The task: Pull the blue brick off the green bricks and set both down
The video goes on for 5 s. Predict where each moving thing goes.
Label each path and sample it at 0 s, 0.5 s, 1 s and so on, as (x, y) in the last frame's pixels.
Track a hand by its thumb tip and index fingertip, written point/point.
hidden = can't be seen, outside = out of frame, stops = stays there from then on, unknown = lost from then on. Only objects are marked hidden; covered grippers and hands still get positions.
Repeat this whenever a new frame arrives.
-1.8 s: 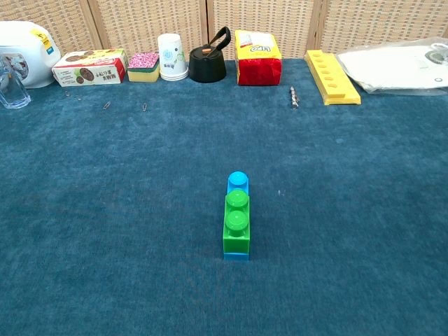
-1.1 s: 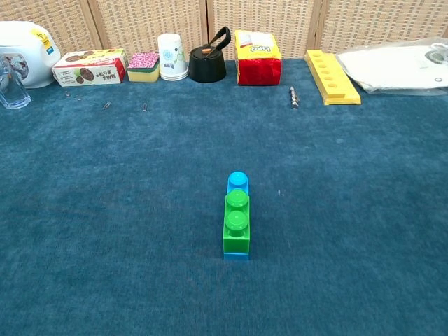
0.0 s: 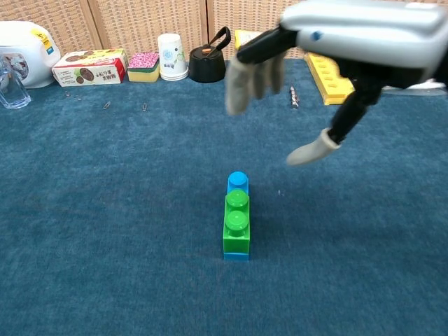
green two-stud brick: (237, 222) (237, 222) (232, 221) (232, 221) (237, 221) (237, 221) (242, 219) (243, 177) (274, 88) (311, 15) (318, 0)
blue four-stud brick: (237, 216) (237, 216) (236, 215) (236, 214) (237, 215) (237, 215) (237, 213) (231, 179) (253, 105) (282, 39) (278, 12)
left robot hand: outside outside outside outside outside outside outside outside outside (40, 65)/(52, 30) (121, 68)/(137, 17)
right robot hand: (289, 160)/(234, 112) (238, 199)/(175, 173) (233, 203)/(189, 192) (248, 206)/(205, 199) (275, 211)/(218, 199) (272, 222)/(219, 212) (261, 230)/(228, 216) (252, 198)/(234, 169) (268, 106)/(268, 76) (296, 22)/(305, 8) (300, 0)/(303, 0)

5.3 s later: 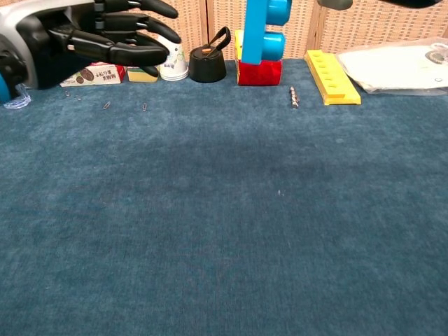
green two-stud brick: hidden hidden hidden (242, 0) (240, 0) (239, 0) (246, 0) (267, 0) (293, 20) (323, 73) (347, 144)
blue four-stud brick: (267, 3) (226, 3) (212, 8) (214, 10) (213, 16) (210, 13) (209, 8) (183, 11) (135, 12) (65, 30) (11, 63)
left robot hand: (166, 55)/(176, 14) (224, 57)/(234, 18) (251, 50)/(262, 33) (254, 58)/(248, 46) (263, 51)/(247, 36) (258, 44)/(242, 30) (254, 36)/(236, 22) (232, 21)/(213, 9) (186, 28)/(167, 11) (115, 54)/(97, 30) (51, 92)/(36, 62)
right robot hand: (287, 0)/(290, 0) (245, 0)/(249, 0) (231, 0)/(234, 0) (233, 0)/(237, 0) (231, 0)/(234, 0) (231, 0)/(234, 0) (237, 0)/(240, 0) (252, 0)/(256, 0) (277, 25)/(284, 8) (311, 87)/(317, 50) (349, 162)/(340, 131)

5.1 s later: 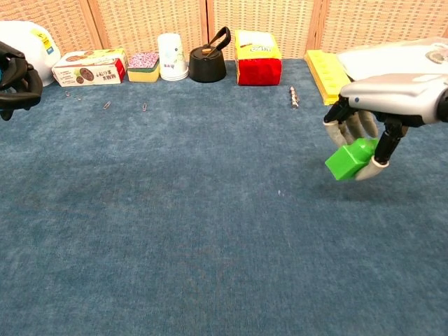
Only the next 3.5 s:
green two-stud brick: (352, 158) (327, 182) (327, 186) stops
blue four-stud brick: (0, 70) hidden (28, 80) (88, 126) (124, 159) (126, 167) stops
left robot hand: (38, 99)/(24, 68) (36, 108)/(23, 73) (49, 120)/(47, 81) (77, 141)/(89, 102) (103, 156)/(122, 111) (71, 128)/(95, 29) outside outside
right robot hand: (357, 177)/(345, 147) (374, 168)/(325, 121) (393, 123)/(338, 60) (405, 91)/(351, 21) (411, 82)/(361, 12) (423, 66)/(396, 12) outside outside

